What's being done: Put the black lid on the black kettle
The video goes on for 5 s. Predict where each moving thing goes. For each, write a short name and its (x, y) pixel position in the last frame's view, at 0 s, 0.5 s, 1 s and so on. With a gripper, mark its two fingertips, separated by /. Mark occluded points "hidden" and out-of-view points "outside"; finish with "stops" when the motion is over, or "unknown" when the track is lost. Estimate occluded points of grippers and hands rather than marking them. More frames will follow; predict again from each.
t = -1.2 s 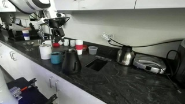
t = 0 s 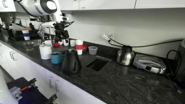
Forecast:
black kettle lid: hidden hidden hidden hidden hidden hidden hidden hidden hidden (71, 48) (75, 38)
gripper: (67, 42)/(61, 42) (65, 42)/(59, 42) (65, 45)/(59, 43) (67, 49)/(61, 48) (68, 52)/(62, 50) (68, 54)/(62, 52) (69, 55)/(63, 52) (68, 55)/(64, 53) (68, 54)/(66, 53) (71, 47)/(68, 46) (76, 36)/(73, 36)

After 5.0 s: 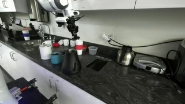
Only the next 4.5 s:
black kettle lid: (75, 38) (76, 38) (74, 39) (73, 40) (74, 43) (71, 47) (71, 48) (72, 49) stops
gripper: (76, 36)/(73, 36) (77, 37)/(75, 36) (72, 38)/(72, 38) (72, 38)/(72, 38) (74, 41)/(74, 41) (70, 45)/(71, 44) (70, 47)/(71, 46) (71, 48)/(72, 46) (72, 48)/(73, 46) (73, 45)/(74, 42)

